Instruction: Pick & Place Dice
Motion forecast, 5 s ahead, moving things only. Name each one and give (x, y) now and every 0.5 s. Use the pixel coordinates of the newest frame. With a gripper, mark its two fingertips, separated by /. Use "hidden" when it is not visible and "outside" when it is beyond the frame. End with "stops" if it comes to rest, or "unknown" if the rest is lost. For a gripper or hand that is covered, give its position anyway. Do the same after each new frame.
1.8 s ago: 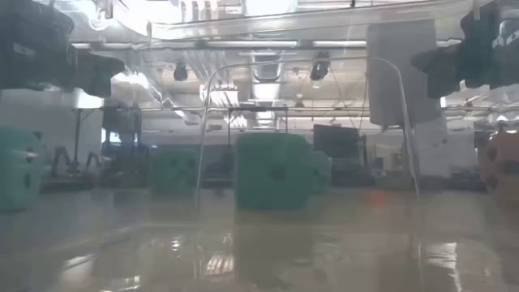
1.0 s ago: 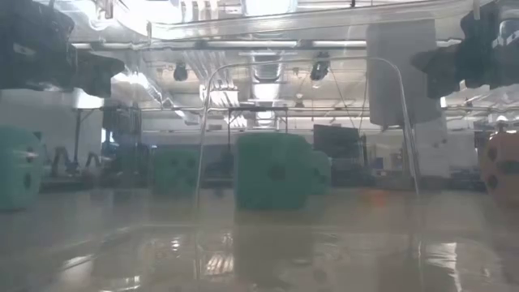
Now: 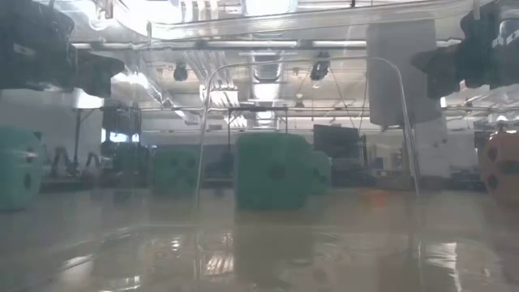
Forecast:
left gripper: (89, 93)/(109, 97) (89, 93)/(109, 97) (89, 93)/(109, 97) (89, 93)/(109, 97) (89, 93)/(109, 97) (89, 93)/(109, 97) (89, 93)/(109, 97) (89, 93)/(109, 97) (89, 92)/(108, 96) (85, 63)/(103, 69) (93, 49)/(112, 56)

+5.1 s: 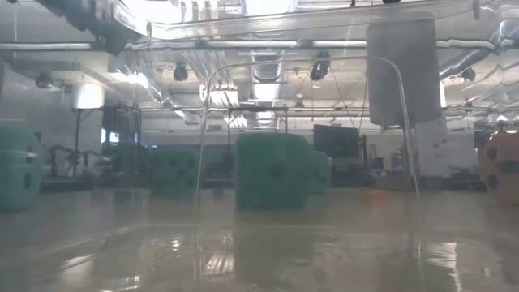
right gripper: outside outside outside outside outside outside outside outside (393, 45)/(422, 24) (420, 59)/(455, 36) (436, 77)/(476, 54)

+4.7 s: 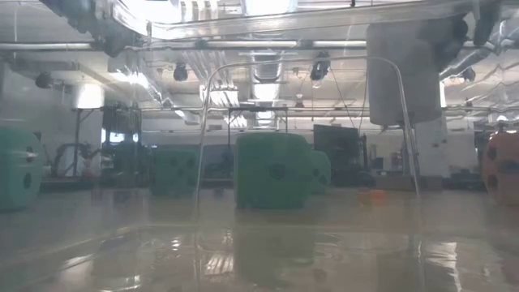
right gripper: (438, 69)/(478, 45) (435, 82)/(475, 60) (442, 95)/(478, 76) (463, 109)/(491, 91) (483, 123)/(504, 106) (496, 138)/(513, 130) (497, 142)/(515, 135) (496, 135)/(513, 126) (501, 148)/(517, 142) stops

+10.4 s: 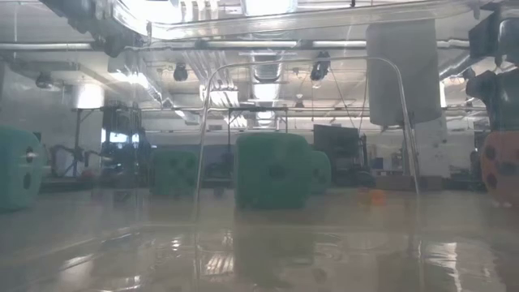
orange foam die: (505, 168) (505, 168) (505, 168) (505, 168) (505, 168) (505, 168) (505, 168) (505, 168) (505, 168) (501, 158) (497, 145)
right gripper: (498, 155)/(517, 150) (498, 155)/(517, 150) (498, 155)/(517, 150) (498, 155)/(517, 150) (498, 155)/(517, 150) (498, 155)/(517, 150) (498, 155)/(517, 150) (498, 155)/(517, 150) (498, 155)/(517, 150) (494, 145)/(516, 138) (489, 134)/(513, 124)

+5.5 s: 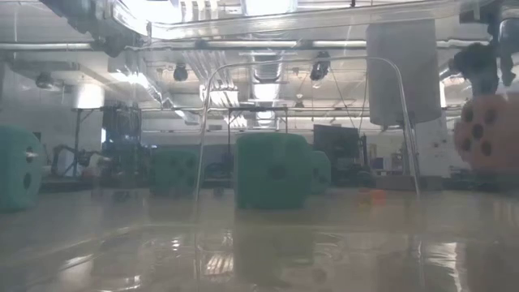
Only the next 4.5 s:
orange foam die: (492, 133) (451, 57) (415, 2) hidden hidden hidden hidden hidden hidden hidden
left gripper: (96, 49)/(114, 56) (96, 49)/(114, 56) (96, 49)/(114, 56) (96, 49)/(114, 56) (96, 49)/(114, 56) (99, 49)/(114, 55) (108, 49)/(116, 52) stops
right gripper: (483, 122)/(511, 109) (440, 52)/(470, 41) outside outside outside outside outside outside outside outside

